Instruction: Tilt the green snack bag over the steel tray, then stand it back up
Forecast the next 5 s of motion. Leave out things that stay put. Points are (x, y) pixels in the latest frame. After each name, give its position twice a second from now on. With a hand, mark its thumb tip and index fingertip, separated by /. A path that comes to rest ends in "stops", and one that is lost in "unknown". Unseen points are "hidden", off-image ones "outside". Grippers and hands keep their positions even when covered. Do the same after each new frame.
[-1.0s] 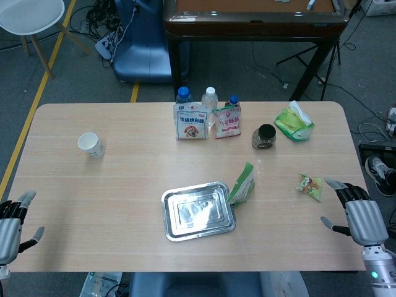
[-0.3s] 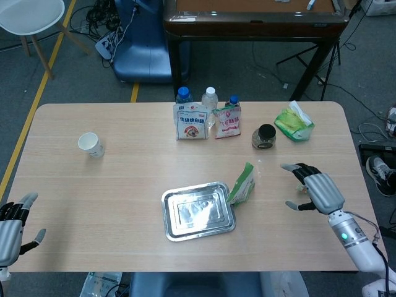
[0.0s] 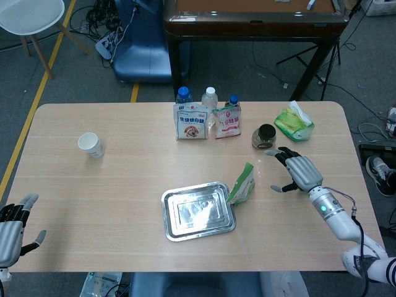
green and white snack bag: (243, 186) (243, 186) (243, 187) (244, 189) (244, 189) (245, 189) (246, 187) (239, 191) (230, 197) (226, 205) (224, 210)
left robot hand: (45, 231)/(37, 196) (47, 233)/(40, 196) (50, 233)/(45, 197) (52, 234)/(47, 198) (53, 234)/(48, 198) (53, 235)/(48, 199) stops
right robot hand: (272, 187)/(265, 152) (251, 184)/(243, 153) (249, 196)/(240, 168) (259, 203)/(258, 178) (254, 199)/(255, 178) (249, 199)/(255, 181) (245, 194)/(257, 185) (238, 194)/(250, 188) (228, 198)/(239, 193) (223, 205)/(231, 199) (219, 209)/(228, 202)

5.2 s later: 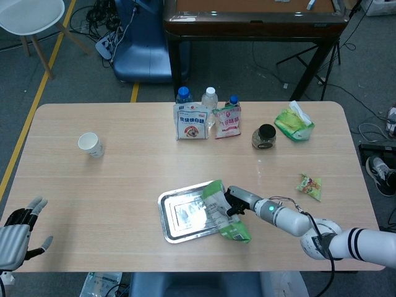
green and white snack bag: (224, 212) (222, 214) (223, 210) (228, 199) (236, 189) (237, 184) (239, 180) (240, 179) (242, 187) (246, 191) (249, 194)
left robot hand: (52, 237)/(46, 200) (52, 239)/(47, 202) (52, 239)/(47, 202) (54, 239)/(49, 202) (57, 240)/(52, 203) (59, 240)/(54, 204) (61, 241)/(56, 205) (62, 242)/(58, 206) stops
right robot hand: (218, 210)/(228, 203) (217, 209)/(227, 204) (219, 206)/(229, 201) (224, 198)/(236, 195) (233, 190)/(247, 192) (235, 185)/(249, 187) (237, 180)/(251, 183) (238, 180)/(251, 182) (240, 194)/(253, 186) (249, 207)/(260, 196) (262, 217)/(269, 210)

